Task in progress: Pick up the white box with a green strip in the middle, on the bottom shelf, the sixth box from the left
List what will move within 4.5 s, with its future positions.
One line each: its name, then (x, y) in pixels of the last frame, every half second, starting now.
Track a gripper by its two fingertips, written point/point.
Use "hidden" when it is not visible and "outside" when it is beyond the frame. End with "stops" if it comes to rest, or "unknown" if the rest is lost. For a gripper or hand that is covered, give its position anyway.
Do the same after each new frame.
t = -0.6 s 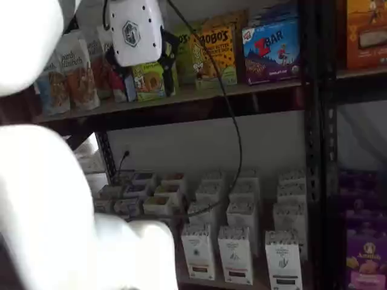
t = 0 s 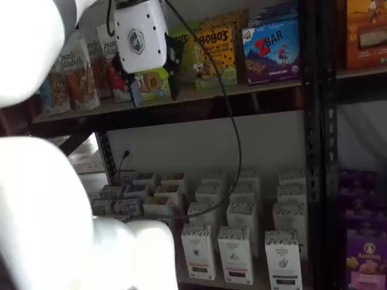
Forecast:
gripper: (137, 99)/(172, 94) (156, 123)/(188, 117) (168, 150)/(199, 147) (182, 181)/(212, 179) (194, 201)/(222, 199) (201, 225)/(229, 224) (208, 237)/(235, 237) (218, 247)/(246, 245) (224, 247)/(250, 247) (231, 245)/(257, 244)

